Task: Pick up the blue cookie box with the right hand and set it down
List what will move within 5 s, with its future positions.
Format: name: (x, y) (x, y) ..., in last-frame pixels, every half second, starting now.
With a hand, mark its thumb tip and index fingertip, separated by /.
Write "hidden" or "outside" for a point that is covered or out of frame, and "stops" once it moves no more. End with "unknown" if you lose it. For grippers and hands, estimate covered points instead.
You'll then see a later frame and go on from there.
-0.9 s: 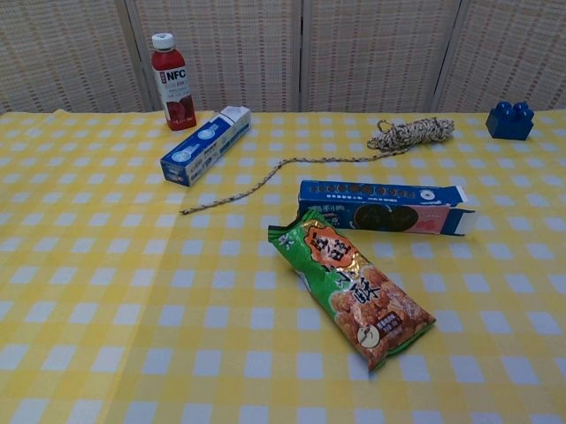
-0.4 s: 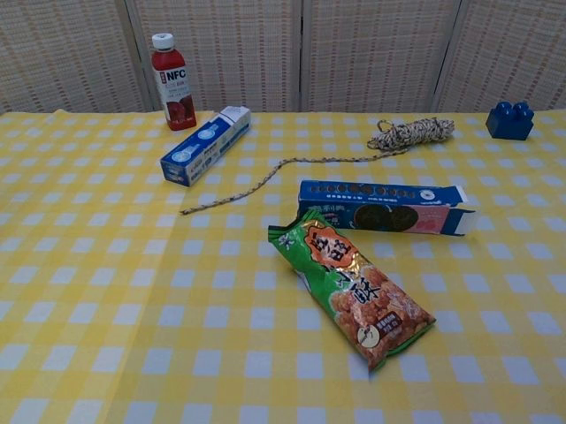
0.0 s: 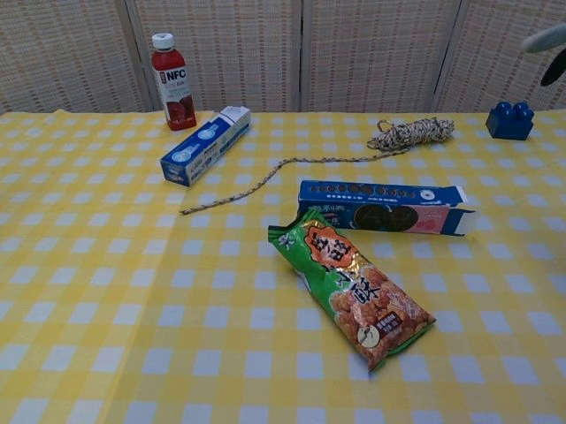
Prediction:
blue cookie box: (383, 208) (383, 208) (383, 208) (382, 207) (383, 208) (382, 207) (360, 177) (314, 115) (316, 84) (369, 127) (333, 178)
five-fingered robot hand: (564, 117)/(523, 48) (434, 164)/(380, 100) (362, 199)/(314, 142) (331, 211)/(295, 168) (322, 217)/(295, 185) (322, 211)/(299, 182) (310, 165)/(288, 134) (294, 78)/(273, 50) (313, 44)/(290, 11) (370, 92)/(340, 45) (386, 81)/(354, 4)

